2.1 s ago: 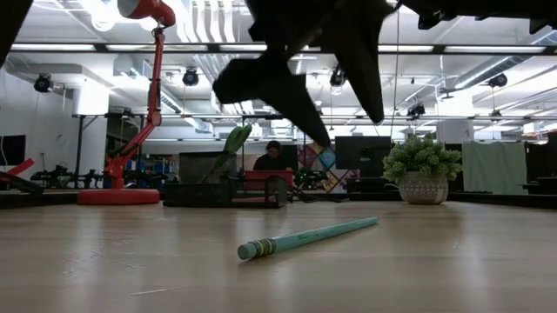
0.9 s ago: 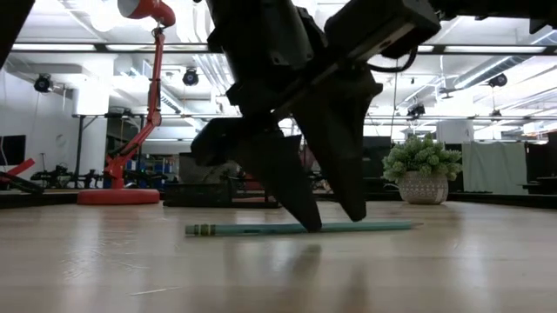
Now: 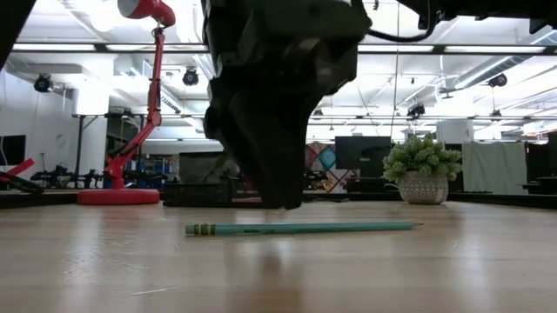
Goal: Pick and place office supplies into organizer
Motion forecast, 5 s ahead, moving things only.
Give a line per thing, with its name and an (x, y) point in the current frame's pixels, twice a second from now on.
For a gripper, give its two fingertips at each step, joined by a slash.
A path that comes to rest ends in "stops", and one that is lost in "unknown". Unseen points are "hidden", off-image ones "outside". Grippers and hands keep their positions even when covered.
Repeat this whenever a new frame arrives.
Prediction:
teal pencil: (303, 228) (303, 228) (296, 225) (297, 213) (303, 194) (307, 106) (276, 67) (240, 73) (226, 90) (218, 108) (217, 122)
left gripper: (273, 207)/(293, 208) (248, 227)/(259, 234) (249, 228)/(253, 232) (254, 218)/(256, 220) (263, 199)/(265, 202) (276, 116)/(279, 115) (253, 82)/(256, 81) (226, 91)/(229, 91) (216, 109)/(218, 109) (209, 127)/(211, 127) (208, 140)/(210, 140)

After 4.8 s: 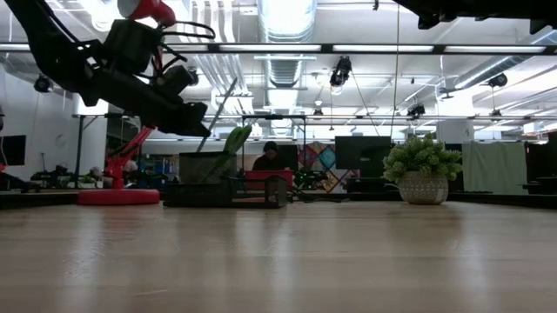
teal pencil: (217, 116) (218, 130) (218, 130) (214, 169) stops
left gripper: (208, 134)/(211, 134) (207, 149)/(210, 150) (207, 149)/(210, 150) (202, 148)/(212, 147) (219, 92)/(230, 90) (226, 60)/(234, 53) (233, 27)/(238, 15) (232, 31)/(236, 20) (229, 36)/(232, 25) (227, 39)/(231, 30) (226, 45)/(230, 39)
right gripper: outside outside outside outside outside outside outside outside (480, 96)/(500, 97) (534, 159)/(555, 158) (540, 190)/(555, 196)

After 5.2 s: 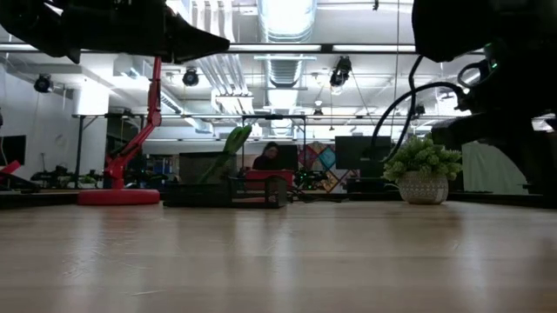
teal sticky note pad: hidden hidden hidden hidden hidden (555, 198) (515, 188) (465, 176) (415, 164) (370, 188) (336, 214)
left gripper: (225, 47)/(230, 42) (226, 53)/(230, 50) (226, 56)/(229, 54) (225, 57)/(229, 56) (225, 57)/(229, 56) (225, 57)/(229, 56) (225, 56)/(229, 54) (225, 55)/(228, 53) (225, 54)/(228, 52) (218, 63)/(222, 60) (207, 70)/(211, 69)
right gripper: (540, 197)/(555, 203) (544, 207)/(555, 210) (552, 215)/(555, 218) outside outside (552, 188)/(555, 191) (509, 170)/(513, 173) (455, 148)/(459, 150) (402, 125)/(405, 126) (362, 103)/(358, 107) (328, 99)/(316, 104)

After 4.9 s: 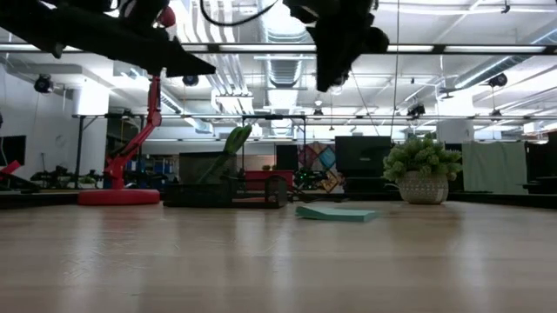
teal sticky note pad: (336, 214) (336, 214) (336, 214) (336, 214) (335, 215) (326, 200) (314, 182) (303, 164) (282, 163) (264, 166) (257, 178)
left gripper: (212, 71)/(216, 70) (191, 68)/(195, 67) (186, 71)/(190, 69) (186, 74)/(190, 72) (186, 75)/(189, 74) (186, 77)/(189, 75) stops
right gripper: (333, 85)/(322, 91) (311, 149)/(297, 149) (314, 183)/(295, 187) (315, 201)/(299, 210) (319, 211)/(307, 219) (310, 197)/(301, 203) (297, 177)/(291, 181) (285, 157)/(281, 159) (268, 156)/(265, 157) (253, 162)/(250, 163) (248, 172)/(245, 173)

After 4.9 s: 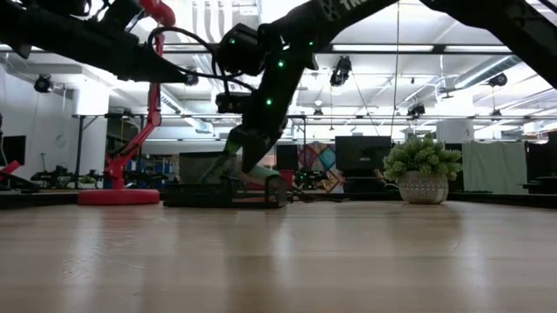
teal sticky note pad: (259, 177) (252, 184) (250, 191) (249, 196) stops
left gripper: (185, 80)/(189, 78) (185, 80)/(189, 78) (181, 68)/(185, 65) (174, 48)/(178, 43) (147, 16)/(152, 9) (134, 8)/(139, 1) (135, 8)/(141, 2) (138, 8)/(143, 2) (140, 9)/(145, 3) (148, 42)/(152, 36) (149, 64)/(153, 60)
right gripper: (248, 171)/(245, 172) (249, 174)/(245, 176) (254, 141)/(247, 142) (256, 101)/(247, 101) (311, 38)/(303, 39) (335, 40)/(331, 37) (352, 59)/(349, 53) (396, 62)/(393, 58) (427, 70)/(424, 67) (430, 80)/(427, 77) (431, 82)/(427, 79)

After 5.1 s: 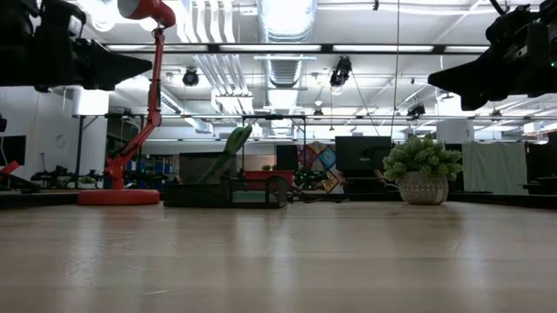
left gripper: (149, 68)/(152, 64) (144, 74)/(148, 72) (143, 76)/(146, 75) stops

